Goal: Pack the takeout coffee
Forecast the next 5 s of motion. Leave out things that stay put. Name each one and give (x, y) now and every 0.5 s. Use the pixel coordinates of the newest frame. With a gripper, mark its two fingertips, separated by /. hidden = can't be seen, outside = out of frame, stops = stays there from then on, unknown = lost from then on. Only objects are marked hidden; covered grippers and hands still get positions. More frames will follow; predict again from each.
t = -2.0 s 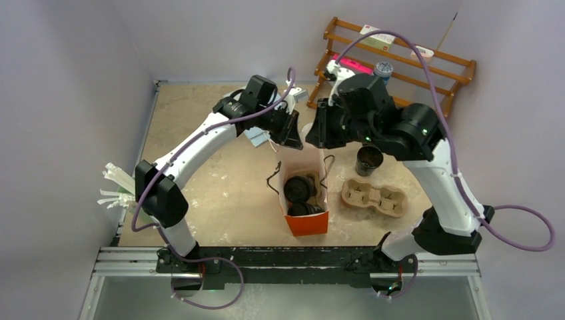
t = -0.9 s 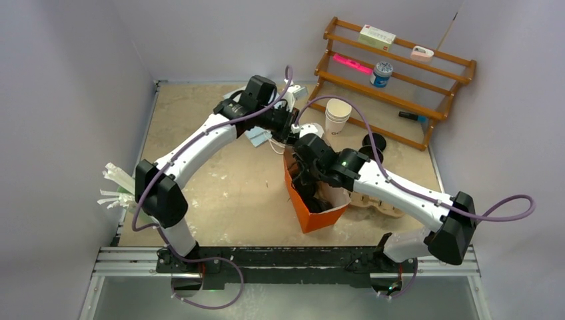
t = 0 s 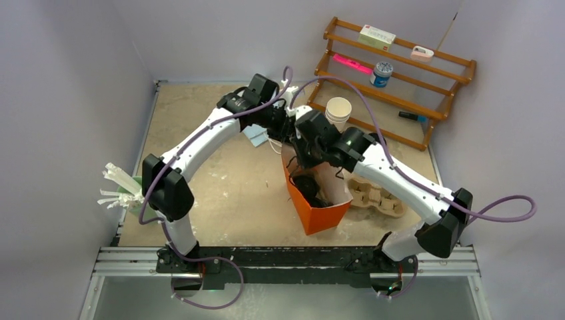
orange paper bag: (315, 188) (299, 186) (297, 188) (297, 188) (296, 189) (291, 190) (289, 192) (300, 191) (302, 183) stops
black-lidded coffee cup: (305, 187) (291, 188) (286, 193) (286, 193) (286, 193) (283, 197) (286, 198) (310, 180) (304, 173) stops
black-lidded coffee cup: (317, 206) (313, 202) (309, 204) (309, 204) (309, 204) hidden hidden (301, 204) (305, 196) stops
robot's left gripper: (298, 145)/(299, 145) (274, 153)/(276, 153) (260, 144)/(274, 145) (288, 121)/(296, 140) (297, 131)/(298, 149) (293, 144)/(293, 147) (277, 164)/(278, 166) (279, 181)/(281, 183) (270, 165)/(282, 175) (260, 134)/(280, 142) (273, 135)/(285, 139)
robot's right gripper: (300, 161)/(305, 158) (289, 140)/(299, 136) (290, 151)/(313, 144) (312, 145)/(337, 146) (326, 174)/(348, 176) (333, 182)/(333, 182) (319, 151)/(319, 151) (293, 136)/(297, 134) (290, 122)/(314, 113) (284, 126)/(294, 125) (297, 144)/(300, 144)

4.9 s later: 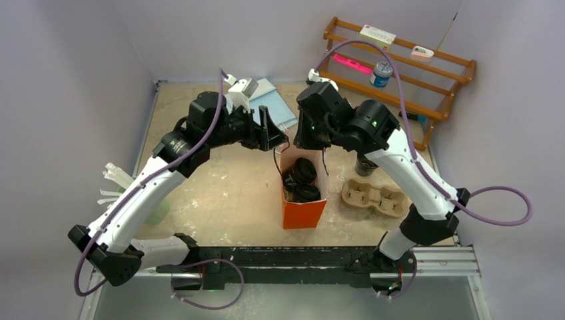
black-lidded coffee cup: (303, 171) (303, 171) (302, 172) (302, 172) (302, 172) (299, 176) hidden hidden hidden hidden (308, 158)
black-lidded coffee cup: (305, 194) (305, 194) (305, 194) (305, 193) (305, 191) (304, 194) hidden hidden hidden hidden (304, 183)
robot's left gripper: (271, 133)/(287, 138) (270, 147)/(271, 148) (263, 155)/(264, 155) (262, 161)/(263, 162) (265, 160)/(266, 161) (265, 163)/(266, 164) (266, 164)/(267, 164) (272, 164)/(274, 164) (276, 160)/(278, 161) (281, 152)/(283, 153) (282, 146)/(284, 146)
robot's right gripper: (296, 140)/(299, 140) (287, 164)/(294, 164) (299, 163)/(311, 162) (293, 164)/(304, 162) (297, 164)/(305, 162) (292, 168)/(298, 166) (297, 167)/(302, 165) (304, 171)/(309, 168) (300, 171)/(305, 167) (306, 163)/(310, 159) (301, 163)/(304, 158)

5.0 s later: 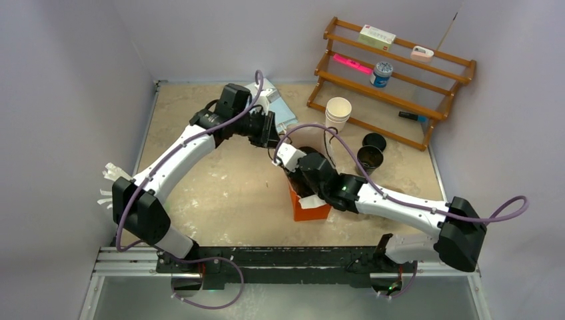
orange paper bag: (310, 172) (310, 170) (309, 170) (305, 170) (300, 174) (299, 176) (302, 178) (306, 183) (310, 191) stops
black-lidded coffee cup: (308, 158) (310, 154) (310, 152) (307, 155) (303, 163) (301, 169) (303, 172) (308, 177) (311, 186) hidden hidden
black-lidded coffee cup: (304, 183) (304, 181) (305, 180) (302, 180) (301, 185) (303, 188) (305, 191) (307, 197) (311, 206) stops
robot's left gripper: (282, 146)/(284, 147) (279, 143)/(280, 143) (279, 145)/(281, 145) (279, 145)/(280, 146) (278, 146)/(280, 146) (279, 145)/(280, 145) (279, 145)/(280, 145) (272, 155)/(273, 155) (272, 174)/(273, 174) (276, 180)/(277, 181) (277, 181)/(278, 181)
robot's right gripper: (301, 163)/(304, 158) (302, 158)/(305, 153) (302, 156)/(305, 152) (299, 161)/(302, 156) (290, 170)/(304, 147) (294, 163)/(301, 155) (296, 167)/(296, 167) (310, 184)/(310, 184) (314, 199)/(314, 199) (312, 198)/(312, 198) (309, 202)/(309, 202)

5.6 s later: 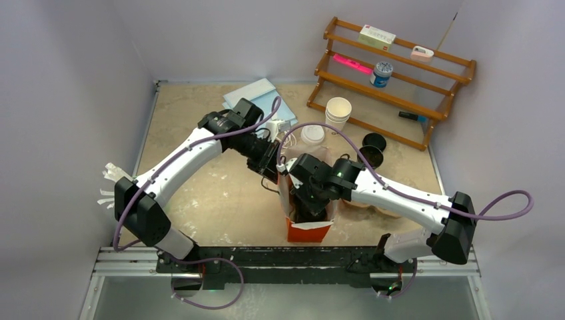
black-lidded coffee cup: (309, 211) (309, 211) (306, 212) (307, 212) (306, 212) (311, 211) (316, 211) stops
robot's right gripper: (309, 210)/(309, 210) (308, 215)/(308, 215) (302, 219)/(302, 219) (307, 216)/(307, 216) (307, 215)/(307, 215) (310, 207)/(310, 207) (312, 188)/(312, 188) (315, 182)/(315, 182) (316, 184)/(316, 184) (316, 188)/(316, 188) (315, 182)/(318, 181)

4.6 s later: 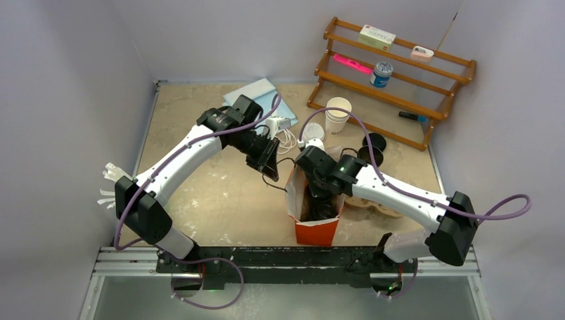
orange paper bag: (316, 196) (313, 198) (311, 199) (306, 191) (300, 185) (297, 183) (294, 182) (290, 180) (278, 177) (272, 167) (272, 167)
black-lidded coffee cup: (321, 190) (320, 191) (317, 192) (313, 185) (303, 178) (301, 174) (299, 174) (297, 175) (289, 171) (283, 161) (283, 161)
black-lidded coffee cup: (321, 210) (318, 212) (313, 213) (310, 206) (305, 201) (300, 198) (295, 197) (289, 198) (276, 192) (267, 180) (267, 180)
robot's left gripper: (277, 178)/(278, 179) (278, 171)/(279, 172) (278, 161)/(279, 162) (272, 155)/(273, 156) (266, 152)/(267, 152) (262, 146)/(264, 146) (260, 143)/(262, 143) (257, 135)/(259, 136) (250, 120)/(252, 121) (252, 110)/(262, 113) (224, 119)/(249, 124)
robot's right gripper: (317, 187)/(317, 187) (310, 179)/(314, 177) (300, 180)/(307, 176) (294, 161)/(303, 158) (279, 154)/(291, 148) (268, 144)/(283, 134) (261, 119)/(284, 105) (305, 100)/(335, 102) (321, 126)/(348, 130) (313, 122)/(341, 124) (306, 119)/(337, 115)

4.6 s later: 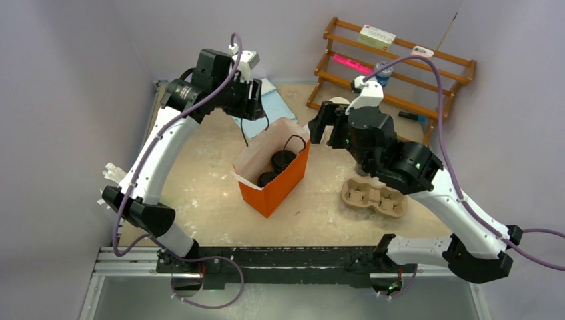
white wrapped straw: (125, 181) hidden hidden hidden hidden (122, 181) (122, 181) (131, 158) (157, 94) (184, 75) (212, 93)
robot's left gripper: (249, 109)/(264, 114) (203, 123)/(231, 124) (133, 142)/(151, 130) (118, 161)/(128, 151) (113, 171)/(122, 164) (112, 170)/(121, 163) (112, 173)/(118, 169) (115, 158)/(116, 157) (102, 82)/(104, 81) (183, 51)/(183, 50) (200, 84)/(200, 84)
robot's right gripper: (311, 121)/(341, 122) (306, 118)/(338, 113) (307, 114)/(338, 107) (298, 116)/(329, 108) (295, 119)/(325, 110) (295, 120)/(325, 110) (294, 119)/(325, 109) (293, 120)/(323, 110) (298, 116)/(329, 107) (321, 115)/(355, 110) (318, 111)/(352, 105)

